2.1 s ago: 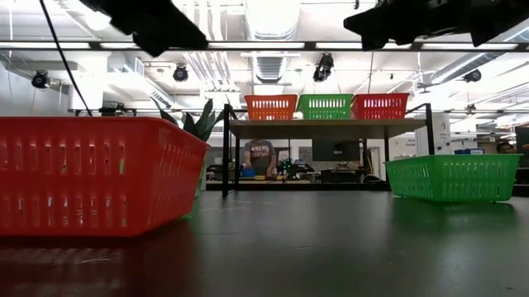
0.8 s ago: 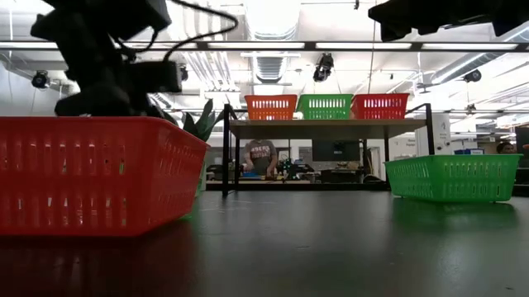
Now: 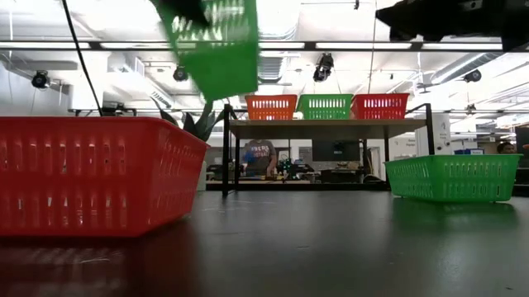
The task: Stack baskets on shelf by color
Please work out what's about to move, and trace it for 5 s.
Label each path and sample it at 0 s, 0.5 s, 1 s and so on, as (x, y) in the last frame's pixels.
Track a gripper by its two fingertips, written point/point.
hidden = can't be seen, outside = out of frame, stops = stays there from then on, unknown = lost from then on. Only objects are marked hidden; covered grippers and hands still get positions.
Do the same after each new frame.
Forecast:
green plastic basket: (212, 40) (286, 3) (304, 8) (323, 49) (317, 73) (316, 76) (315, 78) (315, 78) (315, 79) (322, 87) (324, 96)
left gripper: (207, 26)/(210, 23) outside outside (328, 47)/(330, 45) (324, 72)/(326, 70) (322, 75)/(325, 73) (321, 79)/(324, 76) (321, 80)/(323, 77) (321, 81)/(323, 78) (321, 82)/(325, 78) (307, 54)/(311, 48)
right gripper: (375, 16)/(376, 12) (397, 12)/(398, 8) (416, 0)/(419, 0) stops

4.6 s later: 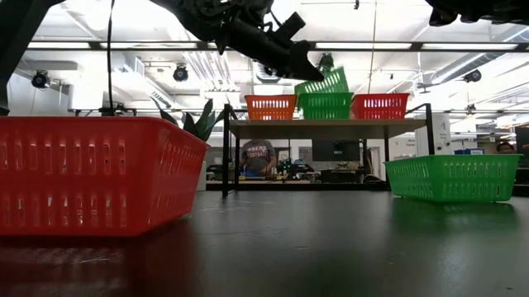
green plastic basket: (323, 89) (324, 98) (325, 101) stops
left gripper: (322, 82)/(325, 78) (304, 47)/(308, 41) (264, 28)/(270, 19) (210, 18)/(218, 8) (192, 7)/(198, 1) (208, 1)/(210, 0) (212, 23)/(214, 13) (173, 54)/(189, 38) (107, 105)/(137, 95) (111, 132)/(125, 128) (144, 88)/(154, 84)
right gripper: (422, 0)/(425, 0) (417, 0)/(421, 0) (396, 20)/(397, 19) (362, 53)/(361, 51) (344, 85)/(341, 82) (344, 92)/(342, 89) (354, 68)/(352, 66) (368, 49)/(366, 45) (368, 54)/(365, 50) (331, 69)/(327, 64) (251, 92)/(246, 85)

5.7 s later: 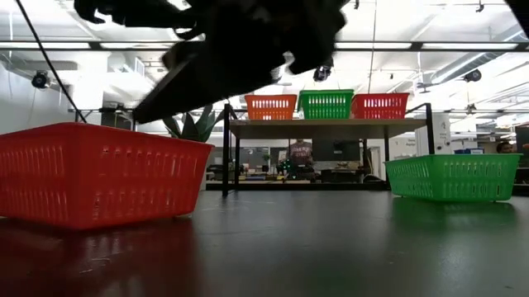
red plastic basket: (98, 176) (122, 165) (145, 153) (217, 115) (290, 76) (350, 49) (362, 69) (372, 86) (375, 88) (380, 97) (380, 101)
right gripper: (140, 124)/(132, 114) (146, 137)/(138, 127) (152, 150)/(143, 141) (220, 109)/(213, 102) (287, 68)/(283, 63) (344, 40)/(341, 37) (356, 64)/(353, 62) (365, 84)/(363, 82) (368, 86)/(365, 84) (374, 83)/(372, 80) (377, 80)/(374, 77)

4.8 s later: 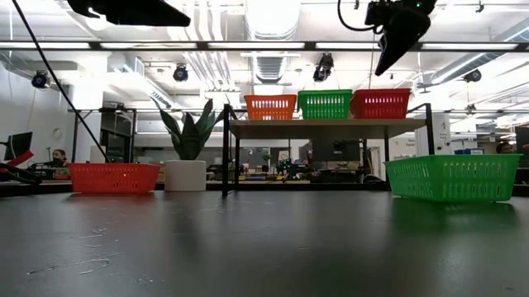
left gripper: (188, 26)/(191, 21) (188, 26)/(191, 21) (188, 26)/(191, 21) (188, 29)/(192, 24) (155, 29)/(175, 23) (122, 30)/(159, 21) outside outside outside outside outside
right gripper: (378, 76)/(375, 73) (375, 86)/(372, 83) (379, 78)/(377, 75) (371, 17)/(368, 13) (359, 17)/(357, 12) (346, 17)/(346, 11) (344, 18)/(345, 13) (349, 22)/(350, 16) (354, 25)/(355, 20) stops

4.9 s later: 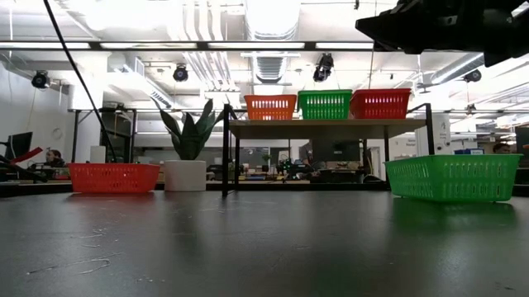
orange plastic basket: hidden (2, 134) (114, 58) (217, 21) (266, 35) (271, 68) (272, 83) (272, 88) (270, 92) (270, 95) (269, 102)
left gripper: outside outside outside (240, 1)/(243, 0) (264, 30)/(266, 27) (271, 66)/(274, 64) (274, 80)/(278, 77) (275, 82)/(278, 80) (279, 72)/(282, 70) (288, 56)/(291, 54) (279, 77)/(282, 75)
right gripper: (355, 26)/(356, 21) (352, 37)/(353, 32) (350, 47)/(351, 42) (350, 50)/(350, 45) (350, 50)/(350, 45) (350, 50)/(350, 45) (350, 50)/(350, 45) (350, 50)/(350, 45) (349, 54)/(350, 49) stops

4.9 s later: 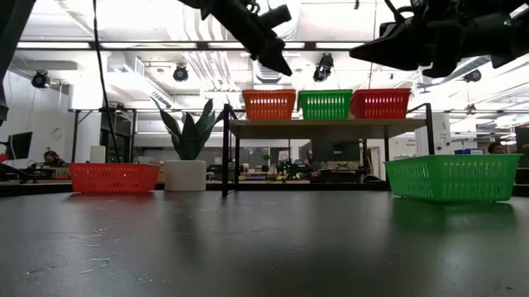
green plastic basket: (452, 177) (452, 177) (452, 177) (452, 177) (452, 177) (452, 177) (452, 177) (452, 177) (432, 155) (381, 92) (332, 29)
left gripper: (289, 76)/(293, 73) (250, 80)/(253, 78) (229, 91)/(232, 89) (224, 91)/(227, 88) (212, 83)/(217, 79) (192, 85)/(199, 81) (189, 86)/(196, 82) (190, 87)/(197, 83) (192, 80)/(198, 76) (192, 55)/(197, 50) (192, 28)/(196, 22)
right gripper: (349, 55)/(350, 50) (349, 56)/(350, 51) (349, 56)/(350, 51) (367, 54)/(361, 37) (400, 52)/(381, 21) (453, 105)/(408, 65) (479, 151)/(450, 141) (478, 180)/(470, 176) (454, 154)/(450, 149) (403, 77)/(399, 74) (357, 6)/(354, 2)

